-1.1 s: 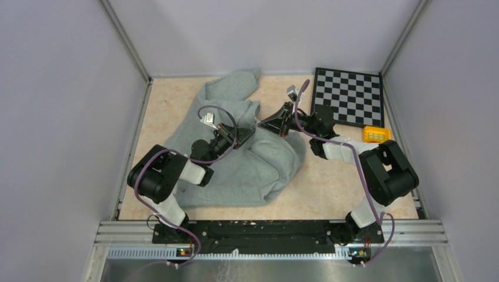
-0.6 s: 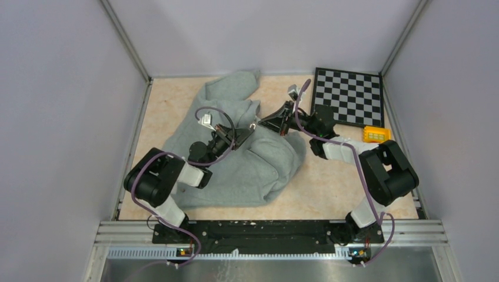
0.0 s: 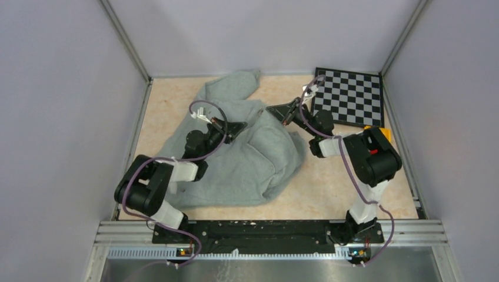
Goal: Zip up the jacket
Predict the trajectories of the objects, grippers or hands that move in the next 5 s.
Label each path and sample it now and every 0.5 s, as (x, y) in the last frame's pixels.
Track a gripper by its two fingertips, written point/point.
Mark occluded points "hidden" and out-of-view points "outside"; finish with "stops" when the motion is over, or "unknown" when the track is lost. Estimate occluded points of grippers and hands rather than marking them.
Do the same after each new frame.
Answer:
gray zip-up jacket: (233, 148) (234, 146) (233, 147) (233, 147) (233, 147) (233, 147) (233, 147) (233, 147) (234, 146) (235, 145) (241, 141)
robot's left gripper: (245, 122)/(245, 122) (252, 125)/(255, 123) (251, 131)/(250, 128) (251, 135)/(249, 130) (256, 131)/(255, 127) (256, 129)/(255, 127) (255, 130)/(254, 129) (254, 129)/(254, 129) (254, 120)/(254, 120) (253, 130)/(253, 130) (219, 140)/(219, 140)
robot's right gripper: (268, 107)/(268, 107) (270, 111)/(270, 111) (262, 125)/(262, 125) (259, 128)/(259, 128) (259, 127)/(259, 127) (258, 126)/(258, 126) (258, 126)/(258, 126) (258, 125)/(258, 125) (261, 104)/(261, 104) (273, 105)/(273, 105) (287, 95)/(287, 95)

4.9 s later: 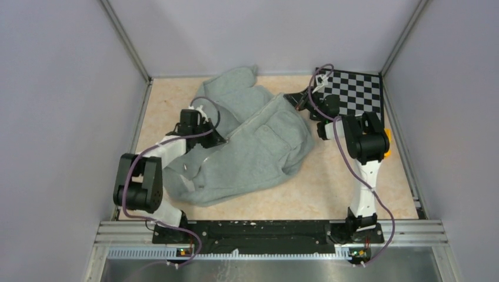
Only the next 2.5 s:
robot's left gripper: (224, 140)/(224, 140) (202, 148)/(202, 148) (193, 160)/(193, 160) (177, 168)/(195, 154) (183, 110)/(204, 108) (164, 81)/(195, 96)
robot's right gripper: (286, 95)/(286, 95) (297, 89)/(297, 89) (297, 85)/(297, 85) (296, 83)/(309, 88) (293, 86)/(313, 85) (359, 94)/(387, 91)

